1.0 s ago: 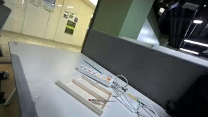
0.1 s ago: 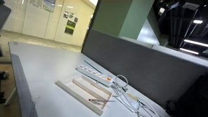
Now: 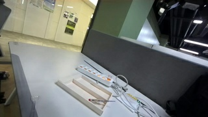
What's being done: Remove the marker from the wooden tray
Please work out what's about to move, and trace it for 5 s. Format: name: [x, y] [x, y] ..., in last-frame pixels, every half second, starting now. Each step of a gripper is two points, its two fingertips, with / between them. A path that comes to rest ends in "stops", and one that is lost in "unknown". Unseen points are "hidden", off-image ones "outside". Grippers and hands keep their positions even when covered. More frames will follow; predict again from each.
black two-finger gripper: [159, 22]/[199, 35] [142, 44]/[172, 55] [121, 68]/[145, 78] [106, 78]/[127, 89] [98, 83]/[118, 93] [97, 85]/[114, 94] [95, 88]/[110, 97] [92, 91]/[106, 101] [92, 94]/[102, 102] [92, 96]/[99, 103] [95, 96]/[100, 101]

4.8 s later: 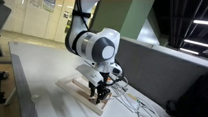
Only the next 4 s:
marker with red end: [101, 99] [109, 95] [116, 92] [124, 99] [133, 106] [135, 111] hidden hidden hidden
black two-finger gripper: [91, 97]/[97, 104] [100, 93]/[104, 98] [109, 91]/[111, 93] [117, 98]/[120, 102] [126, 106]/[128, 110] [128, 111]/[130, 116] outside outside outside

